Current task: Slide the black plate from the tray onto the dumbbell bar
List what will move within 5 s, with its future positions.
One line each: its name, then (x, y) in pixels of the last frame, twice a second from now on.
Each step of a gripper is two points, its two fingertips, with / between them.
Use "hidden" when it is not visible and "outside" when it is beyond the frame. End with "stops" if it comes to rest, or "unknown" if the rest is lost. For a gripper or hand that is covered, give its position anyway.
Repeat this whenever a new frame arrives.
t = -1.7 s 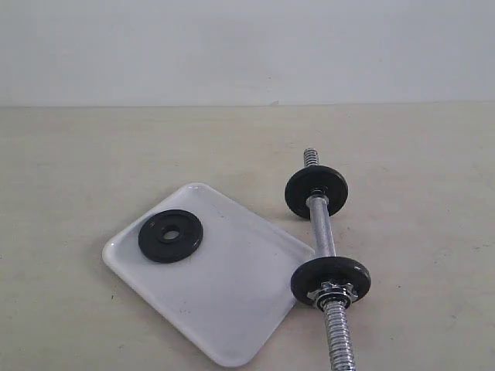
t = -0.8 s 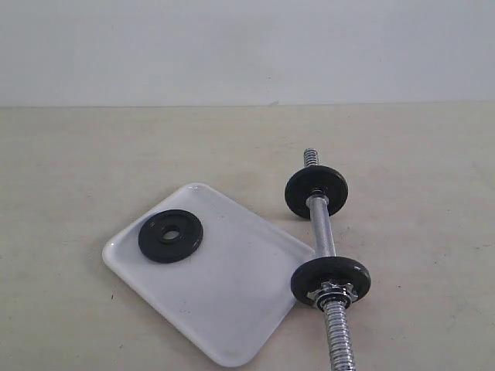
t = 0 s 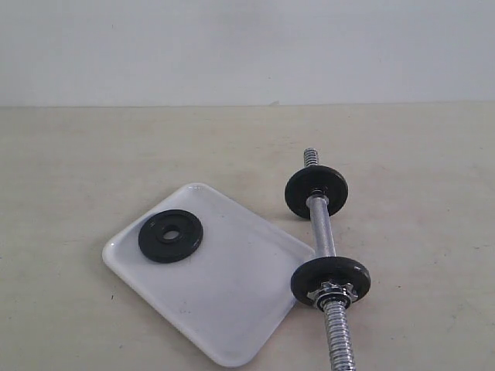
robot's left gripper: outside outside outside outside outside outside outside (58, 117)/(61, 117) (67, 140)/(70, 140) stops
robot's right gripper: outside outside outside outside outside outside (467, 25)/(467, 25) (387, 136)/(387, 136) (356, 179)/(357, 179) (322, 186)/(371, 188) (300, 207)/(348, 207)

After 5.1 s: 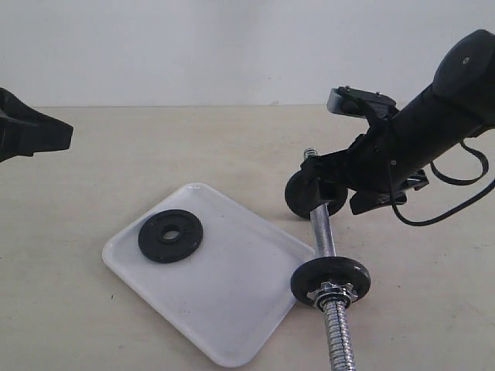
chrome dumbbell bar with two plates: (325, 243) (325, 243) (325, 243) (323, 244) (317, 244) (314, 244) (321, 240) (340, 232) (355, 225) (343, 212) (334, 209)
robot's left gripper: (67, 138)/(70, 138) (65, 129)/(68, 130) (64, 124)/(67, 125) (63, 121)/(66, 122) (62, 120)/(65, 121) (62, 120)/(65, 121) (64, 125)/(67, 126) (65, 129)/(68, 130) (65, 129)/(68, 130) (60, 125)/(63, 126) (60, 125)/(63, 126)
robot's right gripper: (300, 210)/(348, 211) (296, 216)/(344, 221) (291, 222)/(333, 231) (295, 224)/(328, 230) (275, 247)/(307, 250) (283, 248)/(301, 249) (284, 245)/(298, 246) (314, 214)/(328, 213) (326, 227)/(337, 223) (317, 219)/(325, 213) (299, 206)/(308, 199)

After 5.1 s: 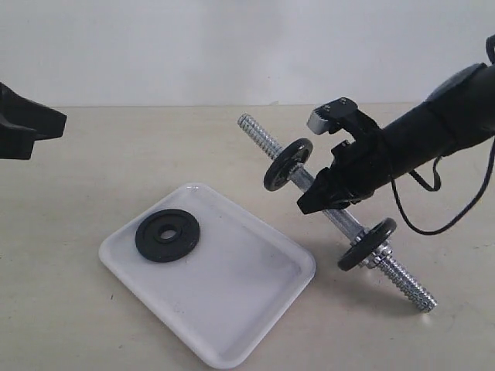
chrome dumbbell bar with two plates: (333, 209) (347, 211) (362, 213) (361, 207) (360, 201) (361, 201) (364, 206) (366, 207) (367, 210) stops
robot's left gripper: (60, 125)/(63, 126) (75, 140)/(78, 141) (90, 155)/(93, 156) (122, 203)/(125, 205) (139, 202)/(141, 204) (144, 211)/(146, 213) (144, 214)/(146, 215) (133, 205)/(158, 225) (130, 207)/(167, 228) (149, 214)/(183, 244) (142, 211)/(181, 246)
robot's right gripper: (299, 207)/(307, 200) (322, 177)/(331, 170) (324, 206)/(333, 198) (325, 194)/(334, 184) (325, 193)/(334, 184) (325, 198)/(333, 187) (330, 208)/(337, 195) (331, 208)/(338, 196) (332, 211)/(339, 198) stops

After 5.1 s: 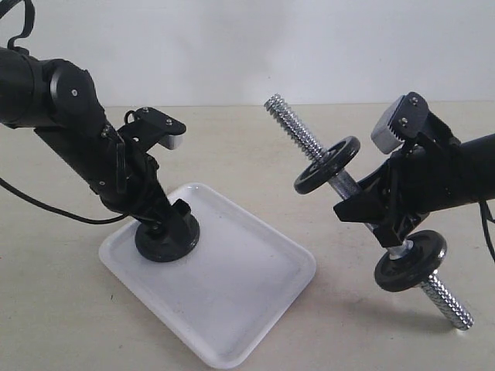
black weight plate: (168, 235) (169, 237) (169, 237) (169, 237) (170, 237) (171, 238) (171, 238) (173, 241) stops
robot's left gripper: (140, 208)/(185, 244) (141, 228)/(187, 261) (153, 206)/(201, 236) (156, 204)/(199, 241) (150, 223)/(193, 261) (151, 225)/(193, 263) (151, 221)/(194, 259) (155, 225)/(197, 264) (161, 225)/(201, 266) (158, 226)/(200, 267) (157, 231)/(200, 271)

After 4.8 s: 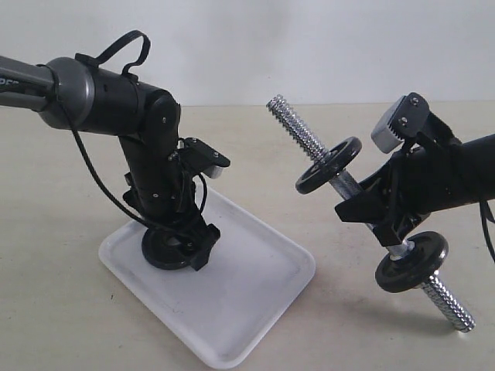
black weight plate: (174, 243) (176, 245) (176, 245) (176, 245) (176, 240) (173, 239) (177, 211) (191, 194) (201, 175) (209, 150) (217, 127)
chrome dumbbell bar with two plates: (370, 213) (370, 213) (370, 213) (370, 213) (370, 214) (373, 216) (377, 220) (382, 228) (387, 231) (390, 235) (390, 238)
robot's left gripper: (158, 226)/(200, 267) (157, 236)/(197, 270) (157, 237)/(197, 270) (157, 237)/(197, 270) (160, 225)/(201, 258) (158, 223)/(199, 256) (163, 195)/(206, 228) (173, 183)/(214, 218) (185, 162)/(227, 188) (197, 152)/(236, 177) (221, 117)/(252, 117)
robot's right gripper: (334, 213)/(342, 201) (335, 214)/(342, 202) (335, 214)/(342, 202) (335, 214)/(342, 202) (335, 214)/(342, 202) (336, 214)/(344, 202) (342, 221)/(349, 209) (345, 229)/(351, 216) (353, 234)/(359, 220) (355, 237)/(360, 223) (354, 244)/(358, 229)

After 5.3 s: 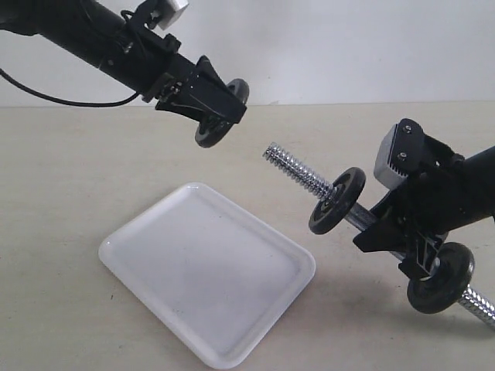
black weight plate: (222, 113) (228, 128) (238, 138) (240, 136) (242, 134) (244, 133) (248, 135) (252, 138) (261, 144) (263, 144) (278, 155)
chrome dumbbell bar with two plates: (389, 240) (384, 237) (382, 237) (378, 236) (374, 235) (371, 233) (372, 232) (373, 231) (370, 230) (369, 228) (366, 228)
robot's left gripper: (221, 121)/(248, 120) (220, 130)/(249, 121) (230, 151)/(262, 138) (231, 152)/(266, 131) (230, 154)/(268, 127) (239, 152)/(279, 123) (238, 155)/(279, 128) (240, 154)/(281, 125) (250, 161)/(293, 135) (253, 161)/(296, 135) (267, 169)/(312, 148)
robot's right gripper: (354, 244)/(358, 229) (348, 244)/(351, 228) (347, 244)/(350, 229) (340, 246)/(343, 230) (339, 243)/(341, 227) (338, 241)/(341, 225) (339, 238)/(342, 222) (339, 238)/(342, 223) (336, 239)/(339, 223) (334, 238)/(337, 221) (332, 237)/(334, 221)

